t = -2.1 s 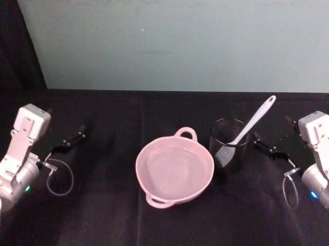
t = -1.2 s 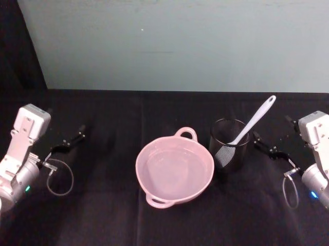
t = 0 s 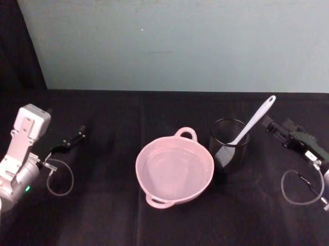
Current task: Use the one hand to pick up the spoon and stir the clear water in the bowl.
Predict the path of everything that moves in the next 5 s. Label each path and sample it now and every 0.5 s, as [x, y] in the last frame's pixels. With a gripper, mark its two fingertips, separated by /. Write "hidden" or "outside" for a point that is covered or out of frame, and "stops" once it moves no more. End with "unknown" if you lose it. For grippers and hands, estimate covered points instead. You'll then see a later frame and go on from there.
white silicone spatula: [243, 133] [243, 133] [243, 133] [243, 133] [243, 133] [243, 132] [245, 122] [243, 99] [223, 86] [193, 91] [173, 114]
robot's right gripper: [264, 121]/[284, 123] [254, 114]/[272, 118] [250, 110]/[268, 115] [251, 110]/[267, 114] [255, 112]/[263, 114] [259, 113]/[261, 114] [261, 100]/[263, 100] [251, 76]/[255, 74] [232, 55]/[236, 52] [192, 71]/[195, 68] [173, 100]/[176, 97]

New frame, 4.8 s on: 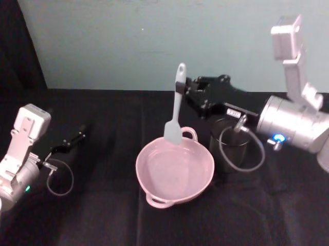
white silicone spatula: [176, 107] [169, 126] [169, 133] [169, 137] [170, 139] [171, 142] [171, 145] [152, 142] [173, 126] [194, 127] [174, 139]
robot's right gripper: [178, 89]/[181, 86] [170, 112]/[173, 108] [171, 119]/[173, 115] [171, 123]/[173, 119] [171, 122]/[173, 119] [172, 121]/[175, 117] [171, 131]/[174, 127] [152, 127]/[155, 123] [173, 110]/[175, 107] [199, 112]/[202, 109] [184, 132]/[187, 129]

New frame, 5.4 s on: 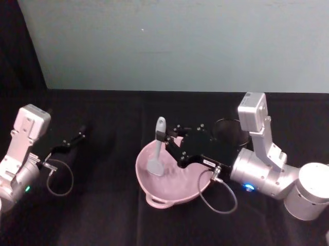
white silicone spatula: [158, 148] [173, 131] [190, 130] [173, 143] [159, 140] [175, 126] [177, 131] [162, 147] [160, 134] [186, 129] [177, 142]
robot's right gripper: [159, 135]/[161, 131] [172, 112]/[175, 109] [197, 113]/[200, 110] [175, 134]/[178, 130] [152, 127]/[155, 124] [172, 106]/[176, 103] [190, 112]/[194, 109] [159, 132]/[162, 129] [156, 114]/[159, 111] [185, 107]/[189, 105] [181, 124]/[184, 121]

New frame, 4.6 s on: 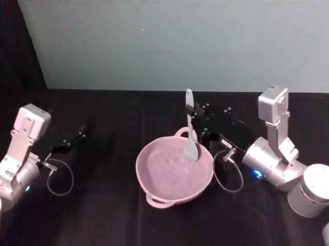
white silicone spatula: [191, 128] [173, 145] [152, 138] [178, 125] [190, 134] [178, 146] [162, 137] [174, 125] [192, 127] [180, 136] [160, 146]
robot's right gripper: [188, 110]/[192, 107] [170, 129]/[174, 126] [147, 121]/[150, 117] [174, 106]/[178, 103] [191, 115]/[194, 112] [173, 127]/[177, 124] [155, 119]/[159, 116] [170, 104]/[174, 102] [192, 106]/[196, 103] [184, 125]/[188, 122] [155, 132]/[158, 129]

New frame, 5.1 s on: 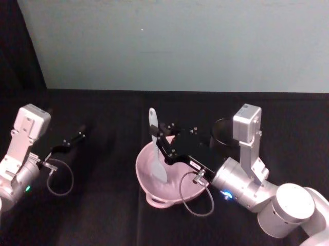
white silicone spatula: [156, 148] [165, 131] [189, 126] [188, 135] [179, 133] [169, 131] [181, 127] [195, 133] [198, 142] [201, 147] [206, 132]
robot's right gripper: [152, 130]/[156, 127] [160, 113]/[164, 110] [186, 107]/[190, 104] [185, 117]/[189, 114] [160, 131]/[163, 128] [151, 118]/[155, 115] [176, 108]/[180, 105] [191, 114]/[195, 111] [195, 122]/[198, 119] [202, 131]/[206, 128] [208, 115]/[212, 112]

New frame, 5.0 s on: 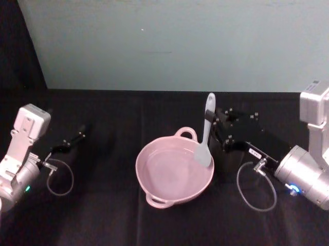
white silicone spatula: [206, 132] [210, 107] [243, 90] [249, 99] [243, 112] [239, 127] [239, 132] [239, 132] [241, 132] [243, 133] [244, 133]
robot's right gripper: [208, 115]/[212, 112] [216, 88]/[220, 85] [254, 69]/[259, 67] [265, 78]/[269, 78] [257, 92]/[260, 92] [252, 106]/[256, 106] [252, 111]/[255, 111] [250, 110]/[256, 110] [244, 110]/[261, 109] [241, 110]/[265, 110] [243, 116]/[269, 113]

